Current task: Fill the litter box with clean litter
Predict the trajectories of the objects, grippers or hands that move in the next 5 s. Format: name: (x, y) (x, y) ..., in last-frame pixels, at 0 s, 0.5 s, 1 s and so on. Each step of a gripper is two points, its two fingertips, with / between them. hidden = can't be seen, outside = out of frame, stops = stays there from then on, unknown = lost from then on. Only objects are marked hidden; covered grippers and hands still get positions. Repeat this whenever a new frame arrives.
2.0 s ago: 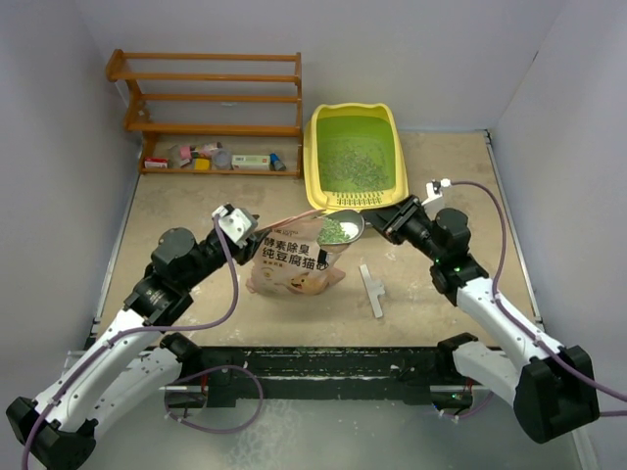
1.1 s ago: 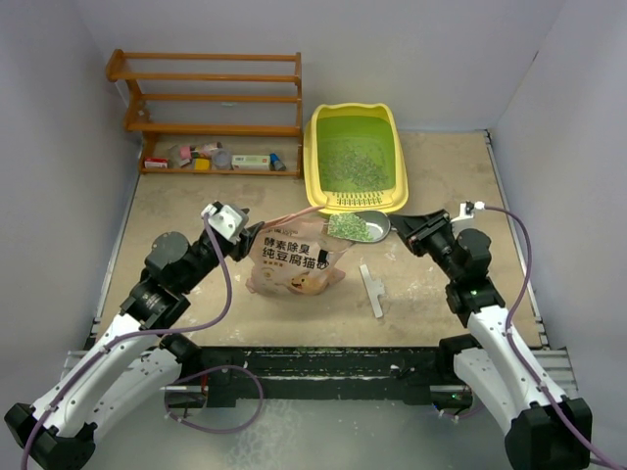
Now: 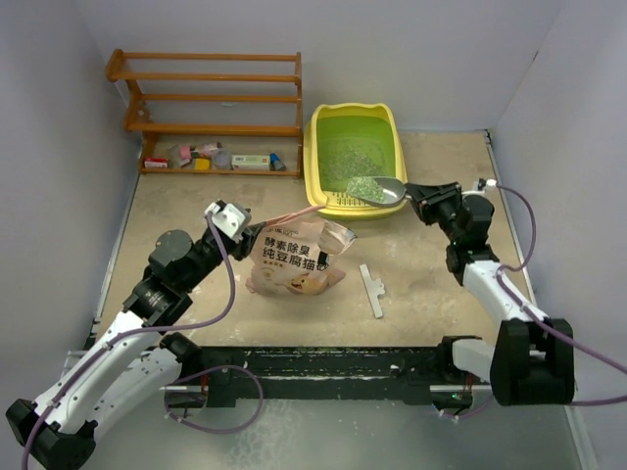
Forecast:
metal scoop: (380, 191) (382, 125) (390, 107) (399, 93) (408, 99) (410, 84) (382, 95) (385, 108) (385, 135) (375, 177) (359, 209)
robot's left gripper: (251, 209)/(264, 220) (250, 208)/(263, 220) (250, 209)/(263, 220) (250, 209)/(264, 220) (251, 210)/(264, 221) (252, 210)/(265, 221) (251, 210)/(265, 221) (250, 210)/(264, 222) (251, 206)/(272, 229) (270, 219)/(281, 245) (280, 238)/(280, 238)
robot's right gripper: (407, 184)/(408, 189) (409, 116)/(411, 120) (407, 90)/(410, 94) (419, 77)/(422, 81) (429, 81)/(433, 84) (431, 66)/(435, 68) (393, 75)/(399, 75) (383, 97)/(389, 97) (398, 107)/(405, 107) (382, 160)/(387, 160) (370, 180)/(375, 178)

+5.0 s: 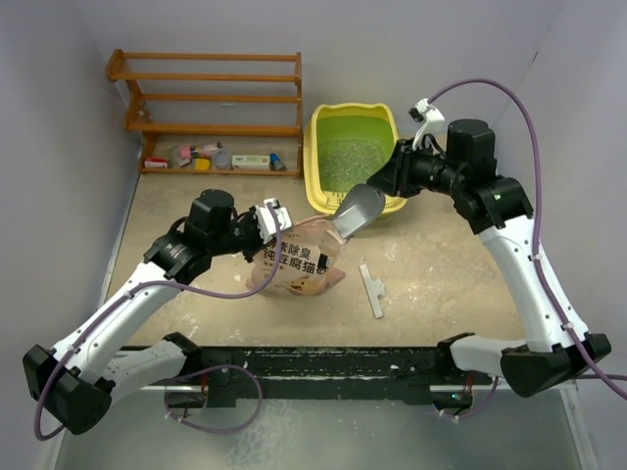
metal scoop: (361, 208) (340, 227) (325, 242) (319, 251) hidden hidden hidden hidden hidden hidden hidden
pink cat litter bag: (297, 257) (296, 258) (296, 258) (296, 258) (295, 259) (291, 263) (287, 269) (288, 269) (291, 260) (292, 252) (291, 259)
robot's left gripper: (280, 238)/(280, 238) (270, 242)/(270, 242) (271, 241)/(271, 241) (271, 241)/(271, 241) (271, 241)/(271, 241) (273, 243)/(273, 243) (274, 245)/(274, 245) (276, 241)/(276, 241) (281, 226)/(281, 226) (280, 217)/(280, 217) (271, 230)/(271, 230)
robot's right gripper: (370, 179)/(375, 177) (344, 199)/(349, 198) (317, 227)/(323, 225) (314, 234)/(320, 232) (300, 242)/(305, 240) (290, 252)/(294, 251) (285, 262)/(290, 261) (289, 268)/(293, 269) (295, 253)/(300, 254) (293, 240)/(298, 241) (288, 239)/(292, 240)

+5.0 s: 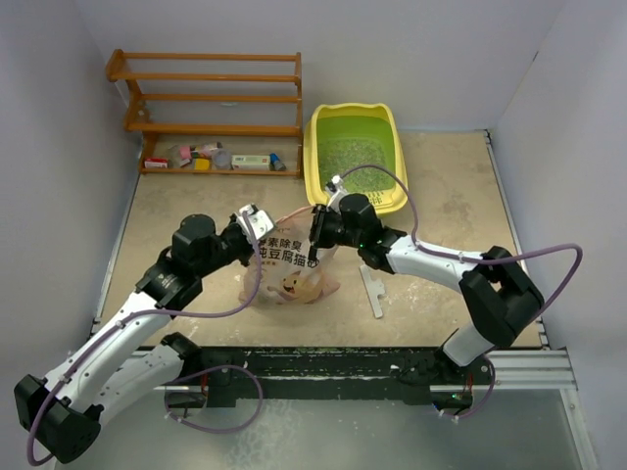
metal scoop: hidden hidden hidden (329, 238) (332, 235) (334, 231) (332, 227) (331, 220) (337, 203) (349, 186) (363, 148)
pink cat litter bag: (291, 259) (295, 262) (308, 261) (316, 257) (315, 257) (314, 256) (308, 256) (300, 255) (296, 254) stops
robot's left gripper: (270, 230)/(270, 230) (270, 235)/(270, 235) (272, 235)/(272, 235) (277, 233)/(277, 233) (283, 231)/(283, 231) (278, 232)/(278, 232) (266, 230)/(266, 230) (258, 230)/(258, 230) (255, 228)/(255, 228) (255, 226)/(255, 226) (256, 223)/(258, 225)
robot's right gripper: (289, 239)/(293, 240) (300, 230)/(303, 231) (317, 223)/(320, 225) (326, 218)/(330, 220) (341, 194)/(345, 195) (342, 201)/(346, 202) (340, 203)/(343, 205) (342, 194)/(345, 196) (353, 181)/(355, 184) (371, 168)/(373, 172) (387, 126)/(388, 130)

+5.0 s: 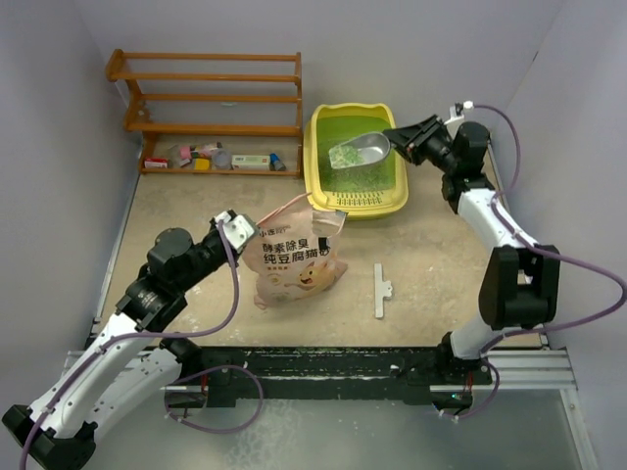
metal scoop: (362, 150) (374, 124) (383, 109) (387, 103) (383, 98) (402, 110) (429, 155) (414, 218) (382, 255) (374, 257) (371, 262)
robot's left gripper: (257, 224)/(258, 225) (250, 213)/(260, 224) (241, 211)/(254, 222) (243, 211)/(255, 222) (244, 212)/(256, 222) (235, 211)/(249, 223) (228, 210)/(245, 223) (228, 210)/(245, 223) (226, 210)/(245, 224) (222, 219)/(244, 233) (219, 223)/(242, 236)
robot's right gripper: (385, 133)/(386, 136) (394, 85)/(397, 88) (398, 91)/(402, 93) (404, 84)/(408, 86) (400, 67)/(406, 67) (385, 90)/(392, 89) (448, 126)/(456, 128) (422, 193)/(428, 194) (387, 241)/(391, 242) stops

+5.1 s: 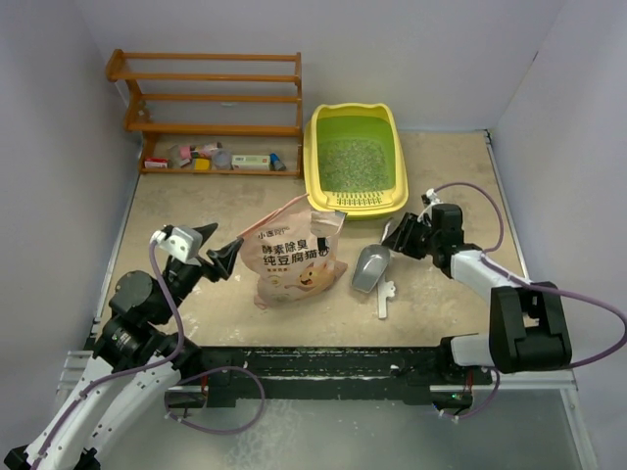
pink cat litter bag: (294, 254) (294, 254) (294, 254) (294, 254) (294, 254) (293, 244) (290, 211) (292, 222) stops
robot's left gripper: (219, 223)/(242, 236) (201, 230)/(233, 247) (223, 230)/(252, 248) (224, 229)/(254, 248) (247, 228)/(267, 242) (260, 219)/(260, 219) (246, 181)/(246, 181) (244, 213)/(244, 213) (222, 212)/(250, 224) (243, 202)/(265, 214) (254, 204)/(254, 204)
robot's right gripper: (384, 242)/(394, 245) (376, 226)/(387, 224) (355, 217)/(362, 212) (338, 224)/(338, 217) (335, 224)/(335, 224) (336, 217)/(336, 217) (348, 202)/(348, 202) (349, 225)/(349, 225) (349, 215)/(349, 215) stops

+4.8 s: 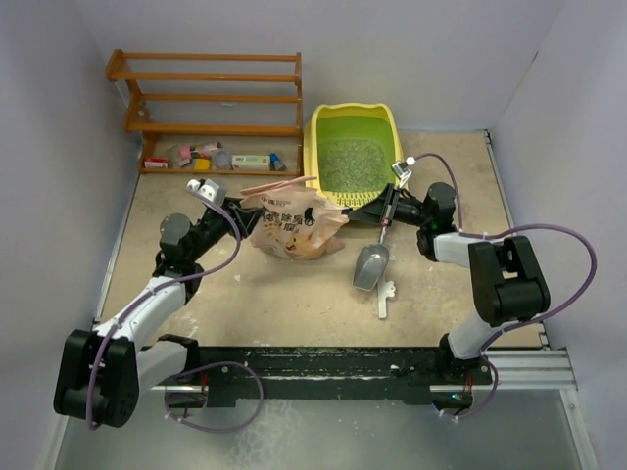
pink cat litter bag: (294, 219) (286, 219) (283, 221) (283, 221) (283, 223) (285, 228) (289, 234) (291, 239) (292, 238) (296, 239) (297, 239)
robot's left gripper: (255, 201)/(264, 207) (247, 204)/(247, 204) (246, 218)/(246, 218) (247, 221)/(247, 221) (248, 220)/(248, 220) (249, 219)/(260, 226) (258, 222)/(258, 222) (252, 227)/(252, 227) (243, 229)/(247, 229) (254, 212)/(262, 223) (282, 224)/(289, 243)
robot's right gripper: (348, 215)/(348, 215) (356, 217)/(356, 217) (359, 220)/(363, 221) (340, 204)/(343, 201) (327, 211)/(328, 207) (329, 218)/(329, 218) (337, 232)/(337, 232) (346, 243)/(346, 243) (345, 241)/(345, 241) (350, 237)/(350, 237) (351, 242)/(351, 242)

